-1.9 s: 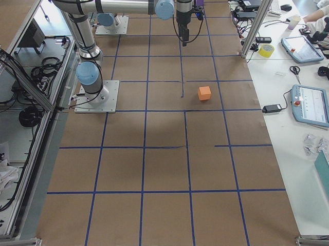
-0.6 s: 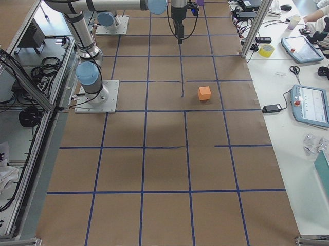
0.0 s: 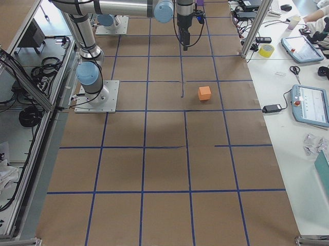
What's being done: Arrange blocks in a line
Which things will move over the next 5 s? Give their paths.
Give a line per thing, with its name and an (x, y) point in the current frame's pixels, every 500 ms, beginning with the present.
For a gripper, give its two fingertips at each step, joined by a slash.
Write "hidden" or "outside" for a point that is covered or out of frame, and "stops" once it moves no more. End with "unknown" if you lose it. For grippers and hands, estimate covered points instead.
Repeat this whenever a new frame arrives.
orange block: (205, 93) (205, 93) (205, 93) (205, 93) (205, 93) (207, 87) (208, 79) (203, 62) (198, 49) (194, 47) (194, 47)
robot's right gripper: (182, 41)/(185, 50) (202, 61)/(205, 70) (207, 76)/(210, 86) (206, 82)/(210, 93) (205, 86)/(209, 96) (207, 88)/(209, 95) (211, 71)/(214, 77) (205, 53)/(207, 58) (199, 44)/(201, 49) (196, 42)/(197, 47) (197, 38)/(199, 46)

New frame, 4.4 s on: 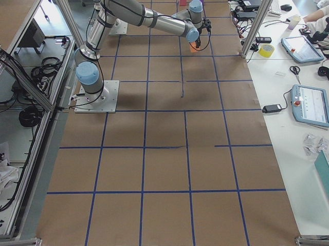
orange block: (194, 47) (194, 47) (194, 48) (194, 48) (194, 48) (194, 48) (194, 48) (194, 48) (194, 48) (196, 43) (197, 36)
robot's left gripper: outside outside outside outside (186, 9)/(186, 15) (191, 17)/(192, 24) (196, 31)/(198, 38) (196, 39)/(198, 47) (196, 41)/(197, 49) (195, 44)/(197, 49) (197, 41)/(198, 45)
robot's right gripper: (196, 42)/(198, 47) (197, 39)/(198, 47) (201, 37)/(202, 47) (192, 41)/(193, 50) (191, 34)/(193, 44) (194, 33)/(196, 43) (194, 31)/(196, 41) (192, 31)/(194, 41) (191, 31)/(194, 41) (189, 32)/(192, 42) (185, 33)/(188, 43)

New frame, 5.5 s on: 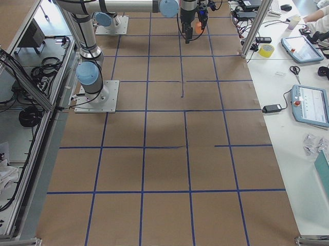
robot's left gripper: (201, 26)/(203, 29) (201, 10)/(203, 13) outside/(197, 2) outside outside outside outside outside/(193, 1) stops

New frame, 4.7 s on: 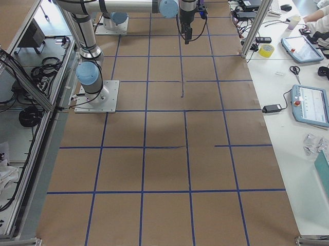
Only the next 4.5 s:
robot's left gripper: outside/(194, 2) outside/(193, 3) outside/(193, 2) outside outside outside outside outside stops

